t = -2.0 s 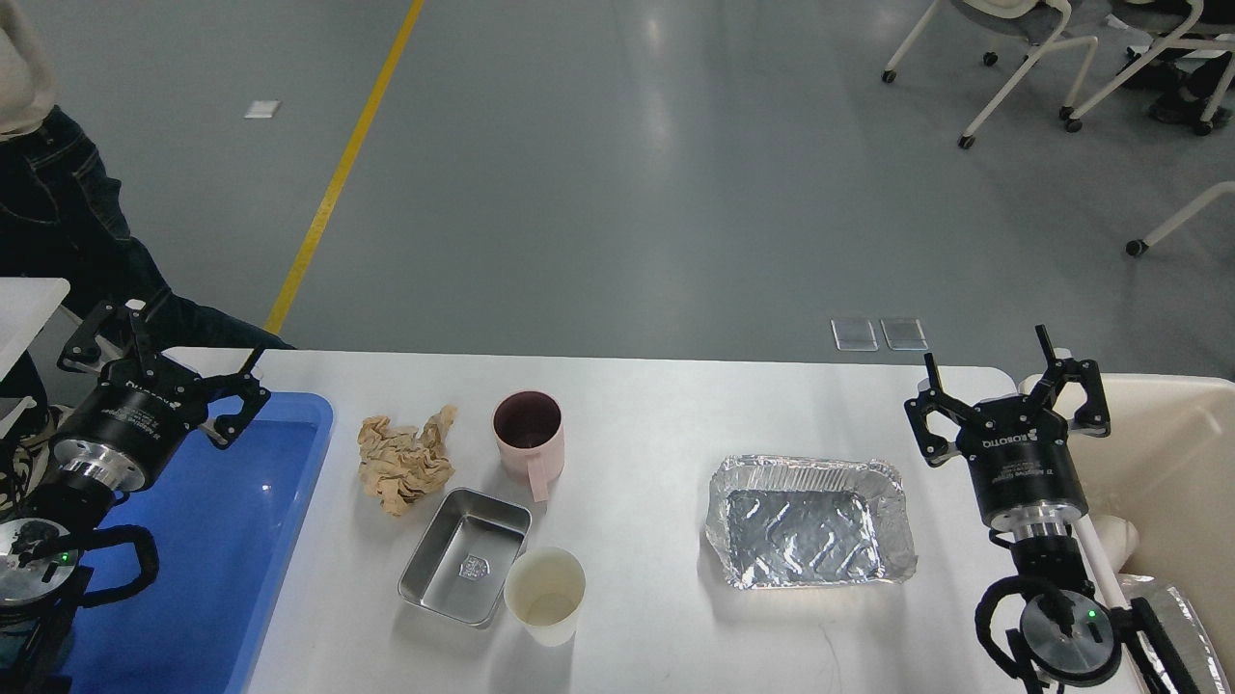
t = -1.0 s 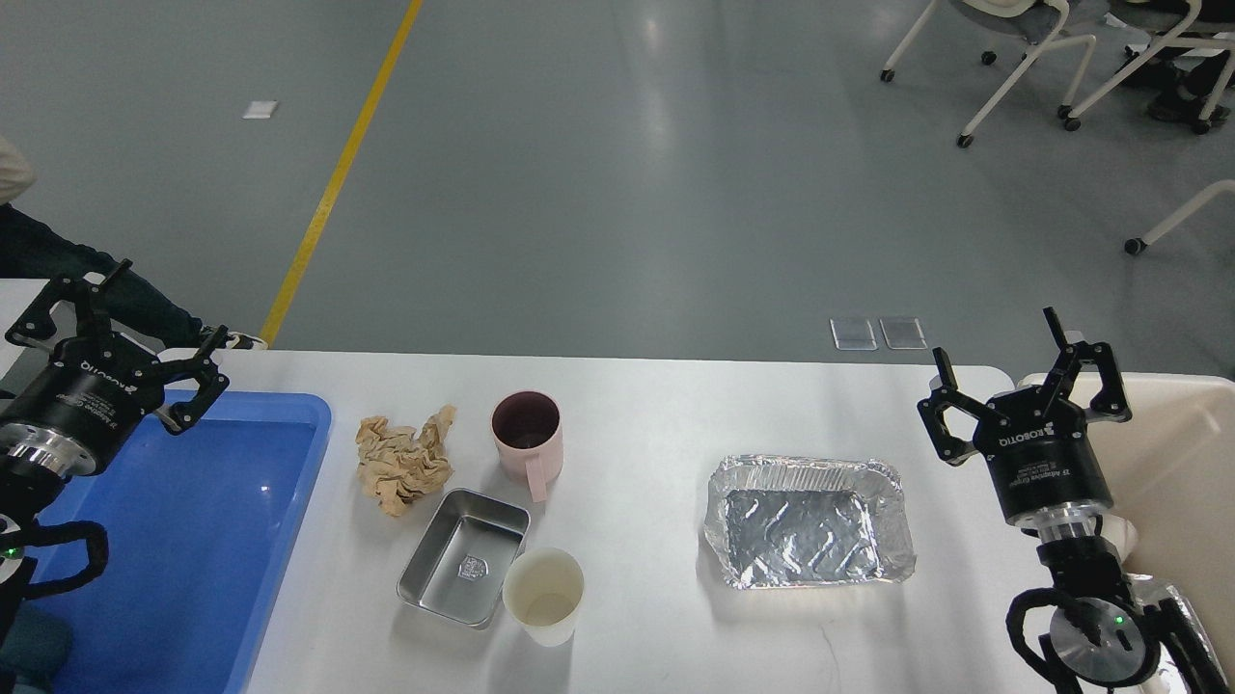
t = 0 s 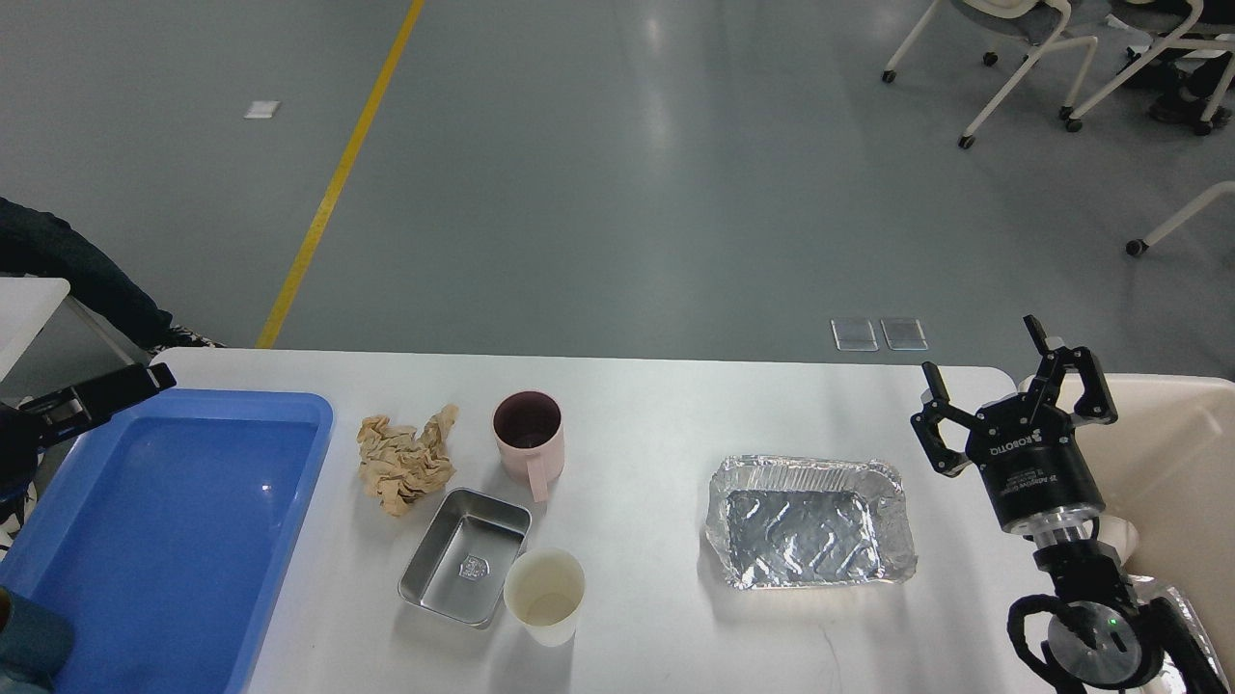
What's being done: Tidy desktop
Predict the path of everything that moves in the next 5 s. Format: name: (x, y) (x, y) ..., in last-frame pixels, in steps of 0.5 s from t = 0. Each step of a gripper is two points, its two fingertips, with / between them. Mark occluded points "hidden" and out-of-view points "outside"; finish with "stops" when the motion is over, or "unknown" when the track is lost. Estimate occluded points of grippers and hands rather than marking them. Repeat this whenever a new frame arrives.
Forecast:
pink mug: (529, 438) (529, 438) (529, 438) (529, 438) (528, 439) (526, 444) (495, 365) (397, 228) (146, 373) (169, 508) (177, 572)
robot's left gripper: (155, 363)/(79, 399) (173, 431)/(93, 465) (330, 357)/(265, 381) (480, 394)/(419, 402) (498, 414)/(462, 414) (486, 430)/(485, 430) (505, 361)/(505, 361) (368, 193)/(368, 193) (59, 353)/(59, 353) (133, 510)/(132, 510) (169, 546)/(85, 568)
robot's right gripper: (1024, 307)/(931, 350) (1021, 314)/(930, 357) (1025, 320)/(934, 362) (1041, 321)/(948, 361) (1053, 319)/(958, 358) stops

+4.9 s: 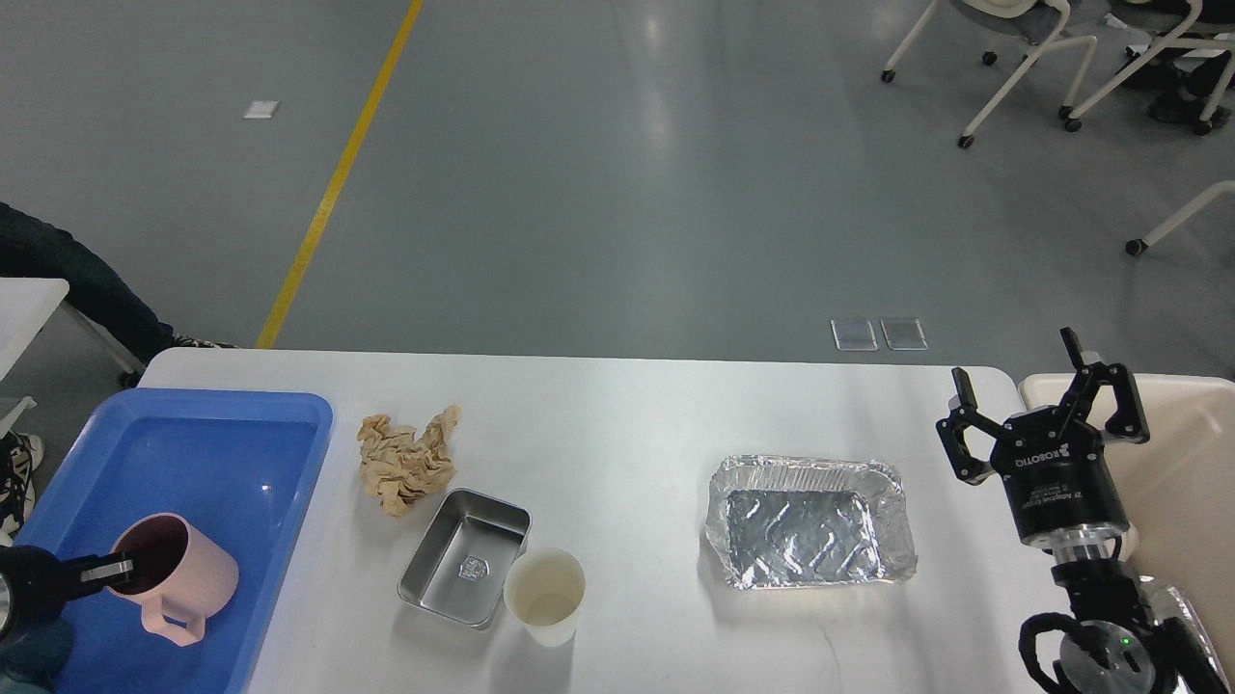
small steel tray: (465, 557) (465, 557) (465, 557) (465, 557) (465, 557) (465, 557) (465, 557) (466, 554) (480, 517) (475, 392) (302, 305)
robot's left gripper: (147, 555)/(109, 565) (170, 538)/(84, 558) (167, 362)/(84, 367) (181, 388)/(100, 391) (375, 461)/(306, 463) (431, 514)/(368, 511) (458, 541)/(408, 532) (419, 542)/(416, 542) (433, 527)/(433, 527) (442, 378)/(441, 378) (269, 311)/(267, 311)

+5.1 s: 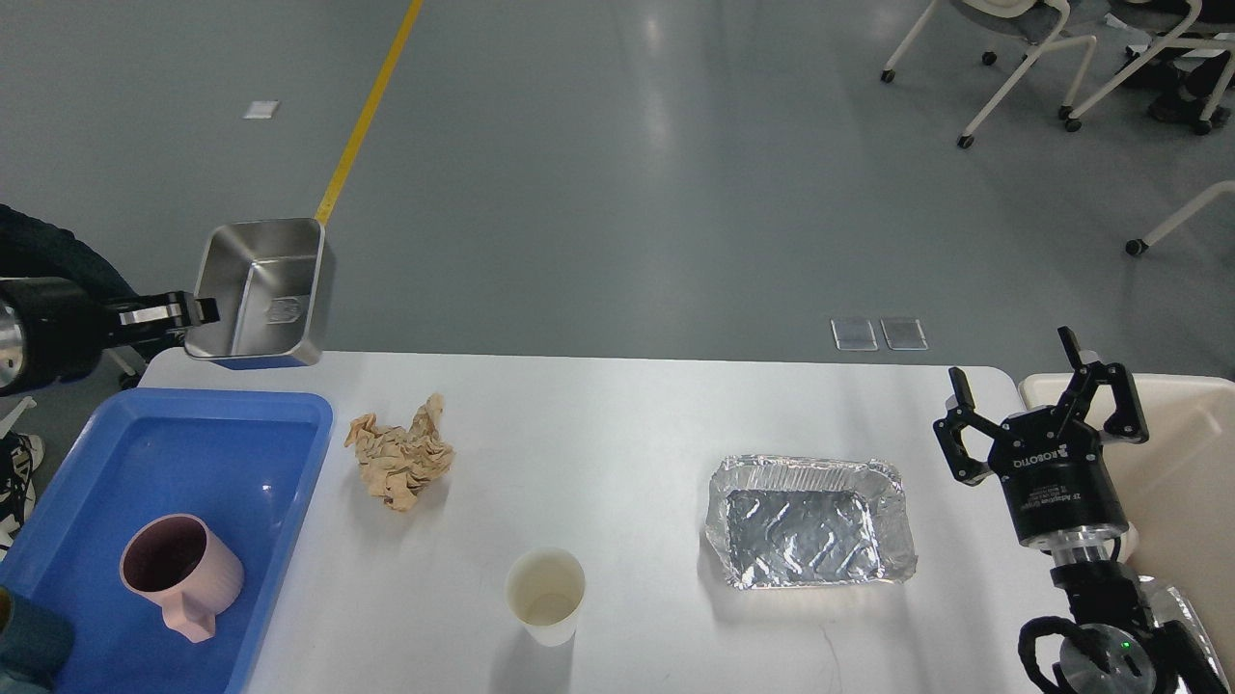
small steel tray: (260, 291) (99, 374) (127, 428) (156, 482) stops
robot's left gripper: (210, 304)/(207, 305) (41, 411)/(38, 413) (100, 477)/(70, 498) (95, 388)/(67, 459) (22, 226)/(95, 298) (91, 276)/(196, 324) (123, 349)/(222, 392) (132, 348)/(229, 390) (137, 352)/(232, 393) (158, 350)/(249, 393) (163, 345)/(253, 389)
robot's right gripper: (1058, 318)/(959, 356) (1061, 317)/(962, 356) (1055, 322)/(957, 361) (1052, 329)/(955, 369) (1045, 329)/(953, 372) (1002, 337)/(934, 393) (997, 327)/(1017, 373) (1078, 377)/(1145, 391) (1108, 471)/(1187, 482) (974, 500)/(1044, 502) (884, 515)/(948, 514)

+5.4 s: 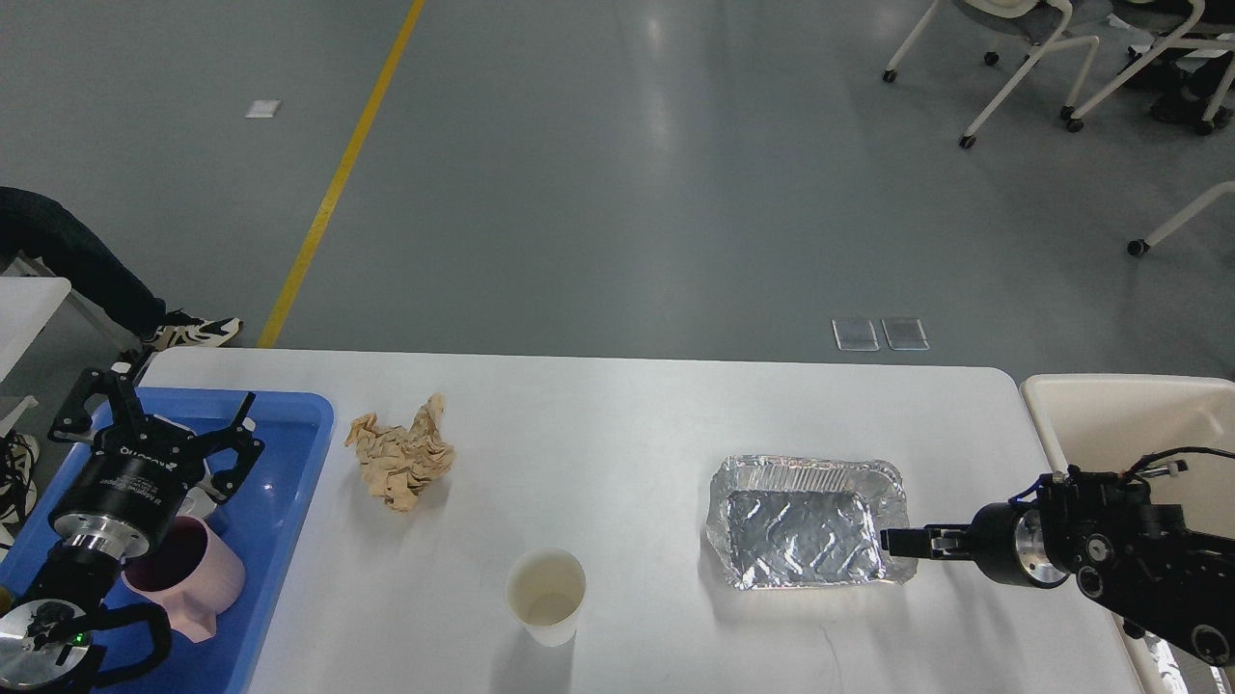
aluminium foil tray: (810, 522) (810, 522) (841, 463) (874, 398) (887, 341) (753, 350) (693, 360) stops
robot's left gripper: (162, 350)/(252, 393) (162, 353)/(251, 396) (163, 358)/(251, 401) (162, 361)/(250, 403) (177, 364)/(260, 410) (161, 362)/(244, 410) (175, 315)/(218, 392) (95, 257)/(52, 322) (159, 372)/(92, 413) (414, 485)/(353, 493) (569, 539)/(517, 532)
robot's right gripper: (878, 536)/(937, 534) (877, 539)/(912, 538) (879, 547)/(879, 547) (908, 491)/(908, 491) (968, 380)/(968, 380) (813, 354)/(813, 354) (779, 382)/(779, 382) stops

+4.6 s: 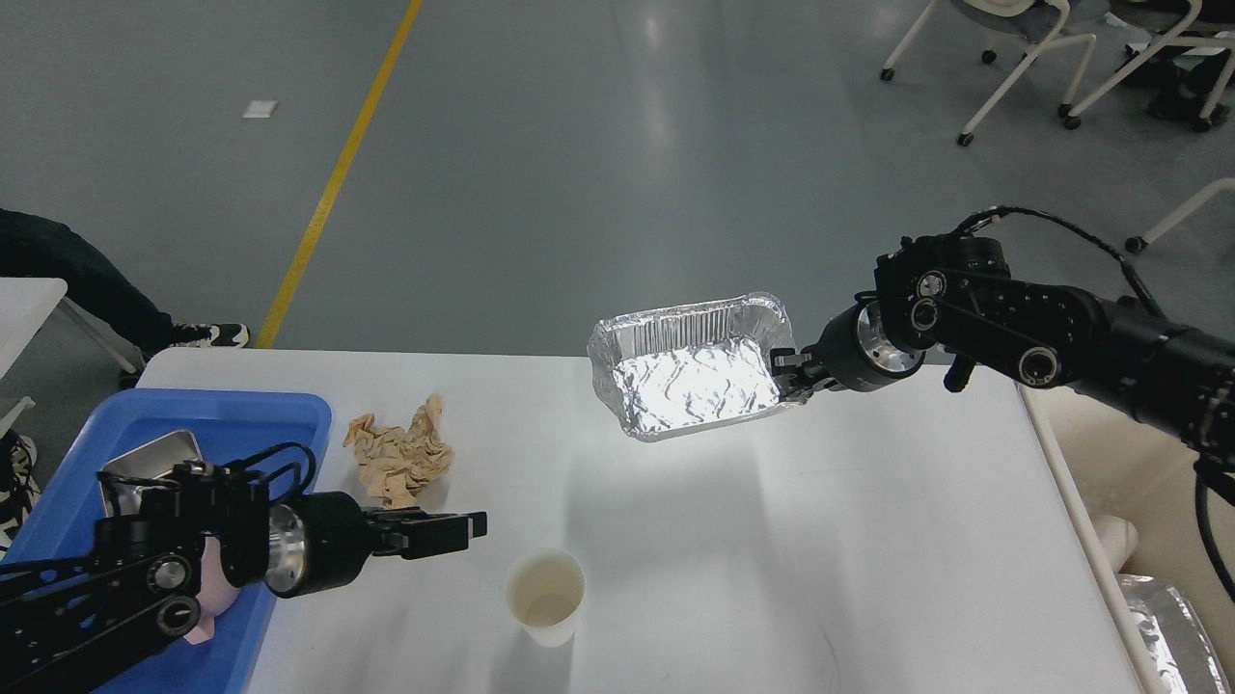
white paper cup: (546, 594) (546, 594) (550, 556) (561, 456) (573, 357) (614, 302) (679, 338) (691, 339) (683, 354) (676, 370) (672, 380)
robot's left gripper: (472, 510)/(410, 507) (576, 552)/(527, 537) (546, 583)/(545, 583) (537, 543)/(536, 542) (564, 317)/(562, 317) (599, 283)/(595, 282) (655, 330)/(651, 330) (702, 322)/(657, 320) (720, 273)/(674, 276) (728, 236)/(681, 245) (469, 219)/(408, 228)
robot's right gripper: (780, 388)/(780, 388) (783, 388)/(783, 388) (785, 385)/(785, 385) (781, 382)/(781, 382) (780, 379)/(780, 379) (771, 381)/(771, 381) (762, 377)/(762, 377) (757, 377)/(757, 377) (753, 381)/(753, 381) (754, 381)/(754, 381) (756, 395)/(756, 395)

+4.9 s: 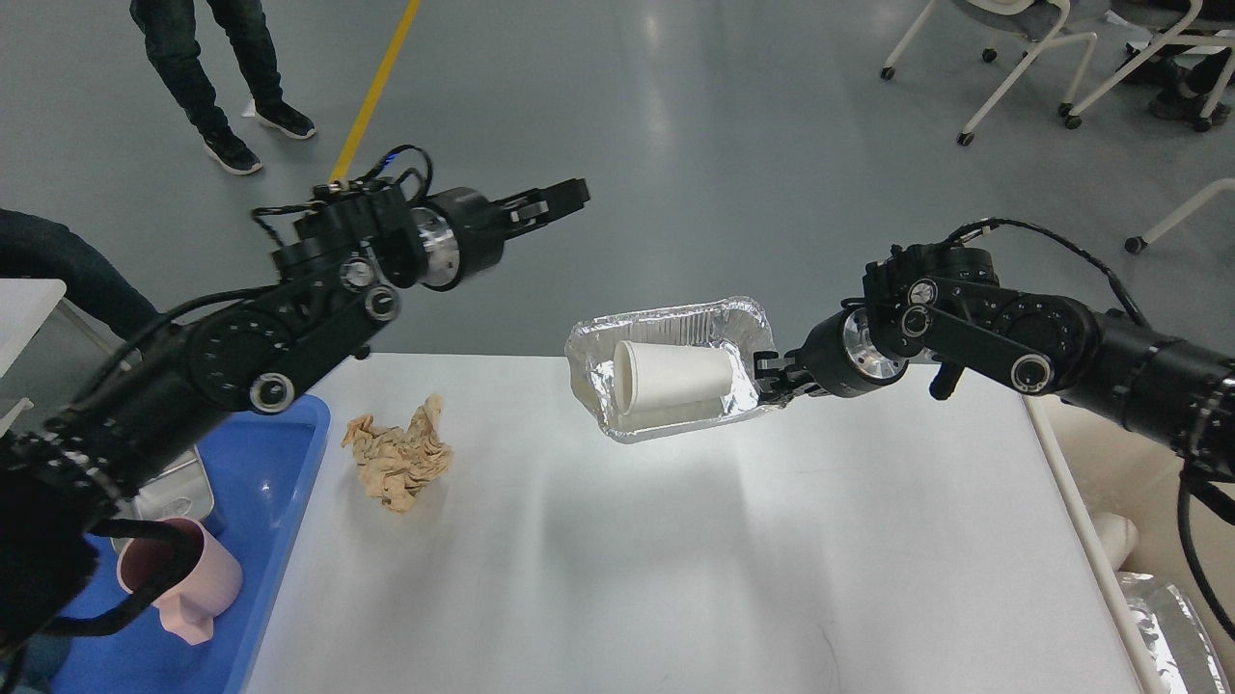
white paper cup: (671, 376) (676, 395) (680, 413) (683, 409) (686, 402) (688, 396) (686, 394) (674, 396) (666, 393) (677, 386) (683, 391)
crumpled brown paper: (399, 457) (399, 457) (399, 457) (399, 457) (406, 462) (433, 458) (413, 335) (458, 189) (592, 225) (645, 295) (662, 299)
robot's left gripper: (524, 197)/(463, 212) (226, 312)/(156, 318) (169, 420)/(97, 432) (284, 384)/(229, 412) (381, 447)/(336, 480) (405, 461)/(405, 461) (383, 329)/(383, 329) (378, 116)/(377, 117) (595, 254)/(593, 255) (636, 278)/(592, 301) (642, 283)/(590, 307)
robot's right gripper: (759, 393)/(759, 393) (754, 400)/(754, 400) (755, 411)/(755, 411) (756, 408)/(756, 408) (760, 403)/(760, 403) (762, 397)/(762, 397) (756, 399)/(756, 399) (749, 403)/(749, 403) (731, 396)/(731, 396) (737, 384)/(737, 384) (740, 381)/(740, 381)

